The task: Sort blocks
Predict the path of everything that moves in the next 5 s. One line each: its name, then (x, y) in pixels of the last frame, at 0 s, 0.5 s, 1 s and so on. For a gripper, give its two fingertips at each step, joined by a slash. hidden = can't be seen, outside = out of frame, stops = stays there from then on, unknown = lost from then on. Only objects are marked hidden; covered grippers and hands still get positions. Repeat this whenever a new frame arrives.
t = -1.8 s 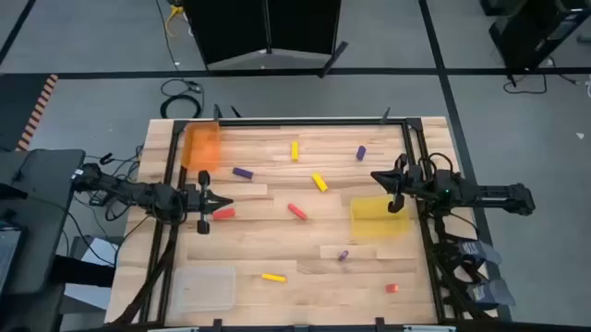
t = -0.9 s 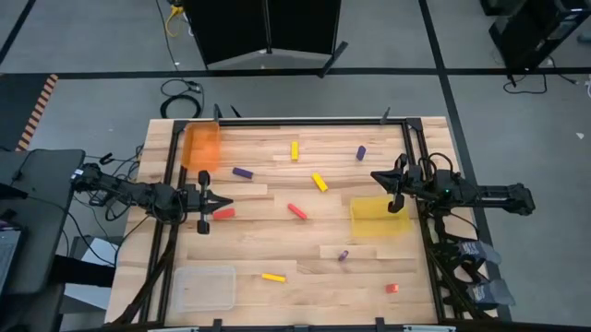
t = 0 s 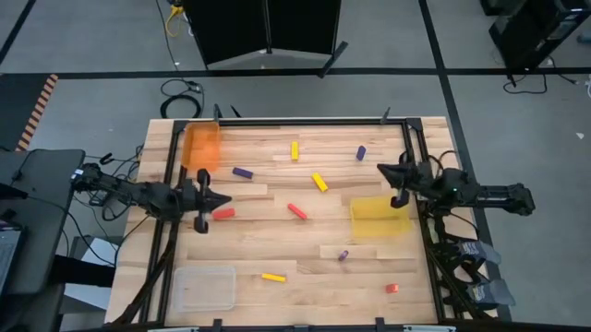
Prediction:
blue block: (361, 153) (361, 153) (361, 153) hidden hidden hidden (361, 153) (353, 153) (313, 161) (275, 197) (242, 234)
robot's left gripper: (231, 199)/(231, 199) (227, 191)/(227, 191) (228, 173)/(229, 174) (225, 168)/(230, 174) (228, 171)/(232, 177) (228, 172)/(232, 178) (228, 172)/(232, 178) (228, 172)/(232, 178) (227, 170)/(230, 175) stops
robot's right gripper: (378, 165)/(378, 164) (399, 139)/(400, 138) (369, 146)/(370, 145) (362, 146)/(369, 142) (356, 147)/(371, 139) (354, 152)/(368, 144) (355, 157)/(365, 150) (354, 152)/(357, 151) (308, 160)/(310, 157) (267, 200)/(267, 196) (239, 242)/(239, 238)

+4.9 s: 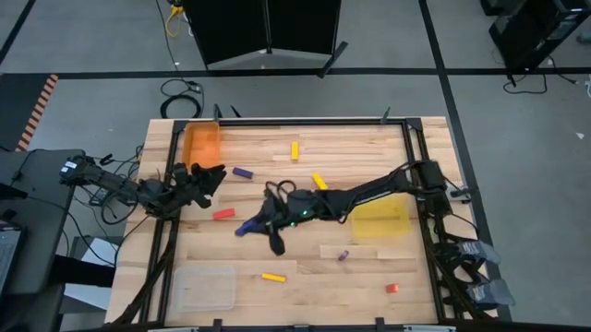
blue block: (246, 228) (229, 258) (221, 275) (219, 276) (211, 281) stops
robot's left gripper: (225, 166)/(227, 173) (227, 169)/(227, 175) (227, 170)/(227, 176) (228, 173)/(228, 179) (232, 177)/(232, 184) (246, 183)/(249, 190) (282, 188)/(286, 198) (302, 198)/(303, 209) (302, 204)/(301, 218) (297, 204)/(296, 216) (296, 207)/(296, 211)
robot's right gripper: (243, 234)/(243, 230) (223, 270)/(222, 266) (219, 285)/(219, 280) (217, 288)/(215, 266) (267, 225)/(269, 209) (329, 185)/(335, 173) (348, 181)/(353, 168) (347, 192)/(351, 178) stops

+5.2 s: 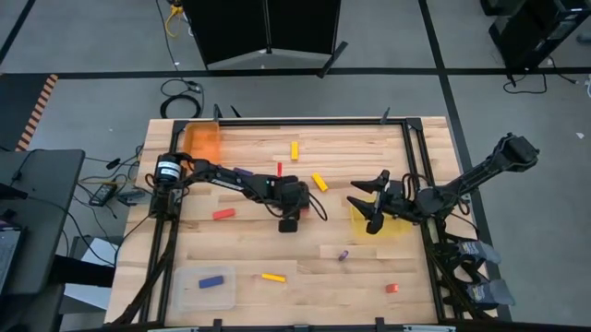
red block: (298, 209) (301, 204) hidden hidden hidden (209, 157) stops
robot's left gripper: (300, 207)/(300, 210) (297, 187)/(298, 191) (220, 152)/(223, 153) (203, 146)/(207, 147) (211, 148)/(221, 151) (238, 167)/(244, 173) (250, 188)/(254, 197) (260, 203)/(264, 213) (276, 219)/(279, 230) (283, 223)/(284, 234) (273, 207)/(277, 218)
robot's right gripper: (347, 197)/(351, 183) (348, 200)/(351, 186) (347, 190)/(351, 177) (331, 192)/(337, 181) (304, 187)/(313, 175) (312, 181)/(322, 172) (315, 188)/(325, 179) (320, 182)/(324, 178) (332, 185)/(335, 179) (375, 210)/(378, 204) (371, 216)/(382, 202)

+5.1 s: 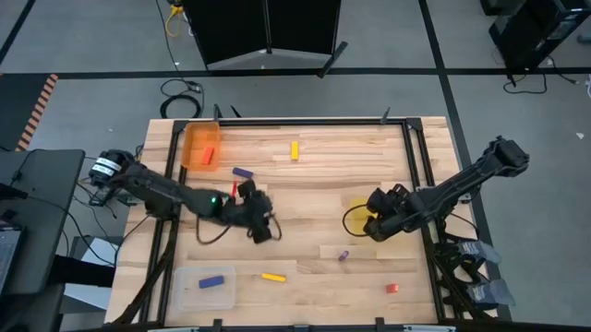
robot's left gripper: (271, 201)/(275, 212) (252, 168)/(255, 178) (248, 169)/(249, 182) (247, 171)/(248, 182) (247, 174)/(247, 179) (256, 171)/(256, 176) (264, 182)/(264, 187) (251, 222)/(250, 228) (226, 272)/(225, 279) (215, 279)/(217, 291) (237, 271)/(237, 286)
robot's right gripper: (367, 218)/(379, 203) (349, 224)/(355, 209) (344, 224)/(350, 210) (344, 225)/(350, 211) (344, 225)/(349, 212) (344, 225)/(349, 212) (344, 225)/(349, 212) (344, 225)/(348, 212) (333, 225)/(337, 212) (299, 258)/(299, 242) (280, 289)/(280, 267)

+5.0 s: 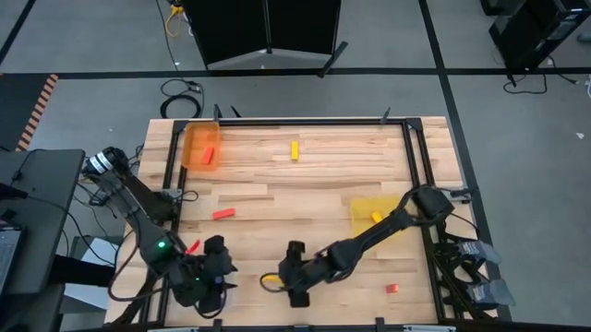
yellow block: (273, 278) (273, 278) (293, 257) (326, 223) (349, 204) (358, 208) (366, 212) stops
robot's left gripper: (237, 271)/(237, 286) (239, 266)/(238, 282) (242, 259)/(242, 274) (240, 218)/(243, 233) (232, 195)/(238, 207) (229, 195)/(234, 206) (224, 206)/(228, 217) (221, 210)/(225, 220) (222, 210)/(224, 215) (231, 181)/(235, 186) (202, 147)/(207, 149)
robot's right gripper: (280, 289)/(280, 267) (276, 290)/(279, 272) (277, 279)/(278, 275) (303, 230)/(304, 226) (366, 207)/(369, 204) (364, 219)/(374, 206) (346, 229)/(353, 212) (339, 226)/(346, 210) (336, 226)/(342, 209) (337, 231)/(342, 215) (330, 256)/(333, 238)

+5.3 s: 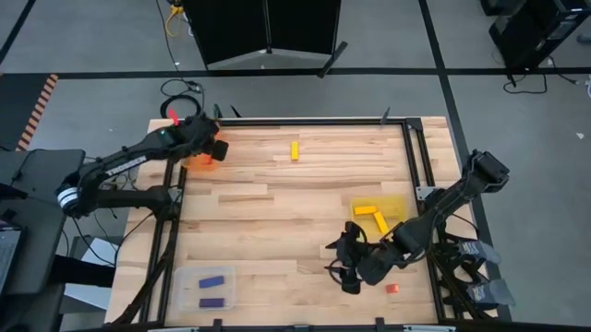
small purple cylinder: hidden (344, 255) (344, 255) (344, 255) (344, 255) (344, 255) (344, 255) (341, 255) (324, 254) (282, 261) (235, 279)
robot's left gripper: (204, 139)/(209, 140) (199, 137)/(210, 141) (215, 132)/(231, 139) (230, 140)/(242, 149) (233, 142)/(245, 152) (233, 142)/(245, 152) (233, 142)/(245, 152) (233, 142)/(245, 152) (233, 143)/(244, 153) (224, 142)/(232, 152) (222, 144)/(229, 155)
robot's right gripper: (325, 269)/(327, 249) (345, 272)/(347, 252) (345, 267)/(347, 246) (341, 264)/(343, 244) (341, 263)/(342, 245) (341, 260)/(342, 245) (341, 257)/(342, 249) (340, 258)/(341, 250) (326, 255)/(326, 247) (280, 266)/(279, 257) (229, 288)/(226, 279)

